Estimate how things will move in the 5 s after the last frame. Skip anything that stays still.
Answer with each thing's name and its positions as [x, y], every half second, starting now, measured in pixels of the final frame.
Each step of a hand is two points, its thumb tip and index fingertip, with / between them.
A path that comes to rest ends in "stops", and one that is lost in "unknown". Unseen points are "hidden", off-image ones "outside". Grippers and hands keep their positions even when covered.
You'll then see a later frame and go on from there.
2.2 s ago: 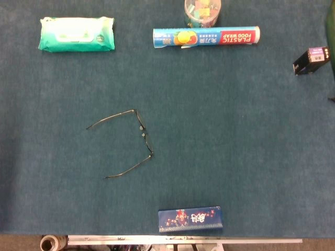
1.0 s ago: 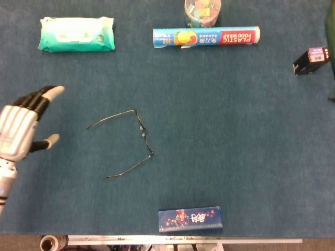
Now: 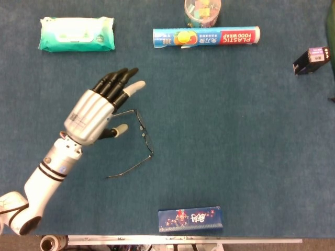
thin metal-framed eyeglasses: [128, 140] [128, 140] [128, 140] [128, 140] [128, 140] [127, 139] [121, 131] [113, 114] [112, 103] stops
five-fingered robot hand: [126, 126]/[144, 83] [141, 131]/[163, 89] [152, 137]/[176, 96] [157, 147]/[184, 107] [158, 149]/[184, 108] [153, 147]/[177, 105] [144, 143]/[164, 104] [123, 135]/[141, 96] [105, 128]/[119, 81] [106, 126]/[117, 77] [118, 133]/[132, 84]

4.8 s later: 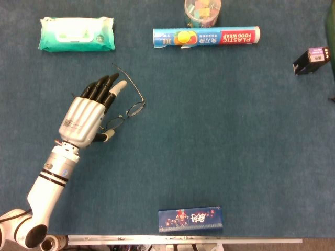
thin metal-framed eyeglasses: [112, 102] [112, 102] [112, 102] [112, 101] [110, 96] [109, 95] [109, 95] [109, 95] [108, 96] [105, 109] [104, 111]
five-fingered robot hand: [113, 131]/[126, 82] [122, 135]/[136, 87] [122, 133]/[136, 86] [116, 127]/[129, 80] [103, 120]/[114, 73] [98, 117]/[109, 95] [93, 118]/[107, 106] [91, 119]/[105, 107] [90, 122]/[103, 111] [93, 132]/[107, 123] [95, 138]/[110, 128]

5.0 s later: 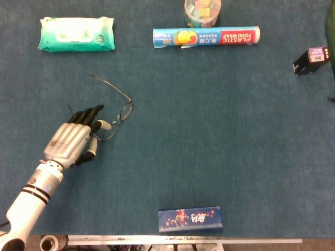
thin metal-framed eyeglasses: [104, 111] [104, 111] [103, 104] [104, 93] [105, 90] [105, 89] [105, 89] [103, 91] [97, 113] [96, 120] [95, 121]
five-fingered robot hand: [95, 138]/[110, 128] [98, 145]/[114, 139] [89, 140]/[104, 129] [77, 126]/[91, 113] [72, 119]/[86, 106] [73, 116]/[86, 99] [74, 117]/[87, 95] [74, 124]/[87, 100] [71, 137]/[84, 113] [72, 144]/[86, 119] [61, 144]/[74, 120]

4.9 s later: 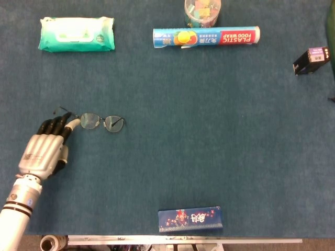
thin metal-framed eyeglasses: [95, 121] [95, 121] [95, 121] [95, 121] [97, 121] [100, 122] stops
five-fingered robot hand: [66, 146]/[80, 121] [39, 138]/[52, 116] [30, 112]/[26, 74] [44, 104]/[37, 64] [63, 105]/[55, 64] [81, 109]/[76, 68] [98, 118]/[96, 78] [112, 123]/[115, 85] [121, 124]/[124, 86] [119, 125]/[122, 88] [86, 117]/[81, 76]

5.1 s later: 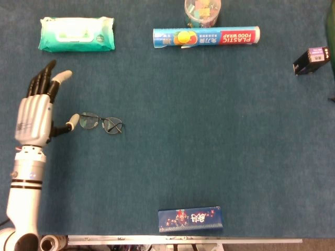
five-fingered robot hand: [77, 115]/[71, 73] [96, 123]/[93, 79] [127, 131]/[133, 87] [128, 125]/[133, 82] [117, 121]/[118, 78] [111, 121]/[112, 79] [120, 128]/[122, 85] [116, 122]/[117, 80] [106, 117]/[103, 75] [100, 117]/[96, 77] [100, 116]/[96, 76]

